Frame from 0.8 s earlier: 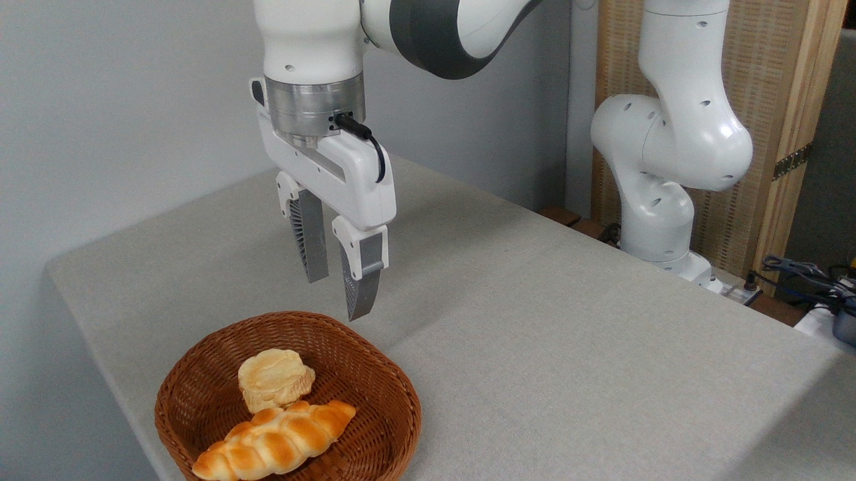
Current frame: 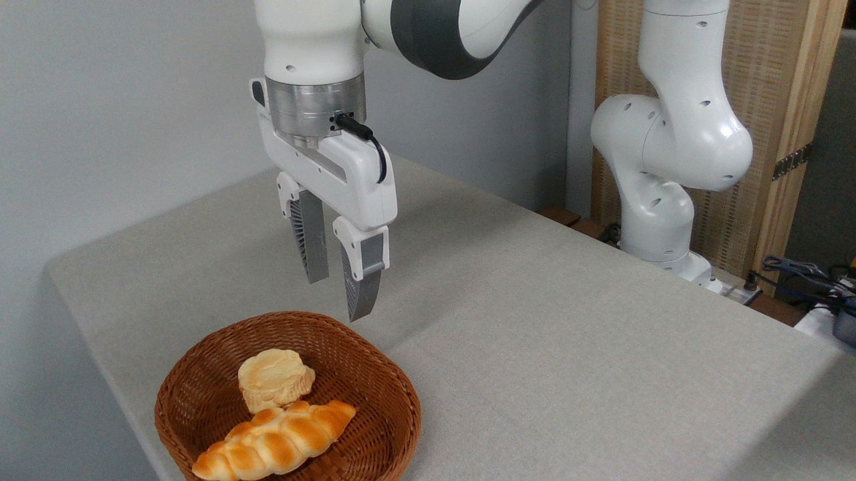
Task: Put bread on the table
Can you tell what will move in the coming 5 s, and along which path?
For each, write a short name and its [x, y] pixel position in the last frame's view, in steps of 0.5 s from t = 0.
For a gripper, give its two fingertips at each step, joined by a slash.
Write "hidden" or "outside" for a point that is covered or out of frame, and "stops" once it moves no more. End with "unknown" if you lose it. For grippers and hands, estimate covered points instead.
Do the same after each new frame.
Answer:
round pale bread roll: [276, 379] [276, 379] [276, 379] [274, 379] [272, 379] [272, 375] [281, 350] [336, 282] [393, 277] [406, 292] [417, 305]
robot gripper: [318, 279]/[360, 317] [311, 284]/[350, 322] [297, 295]/[333, 334] [263, 333]/[294, 374] [250, 359]/[276, 400] [251, 361]/[273, 395] [261, 338]/[278, 360] [316, 271]/[337, 292] [372, 271]/[394, 291] [372, 274]/[400, 299] [366, 267]/[400, 301]

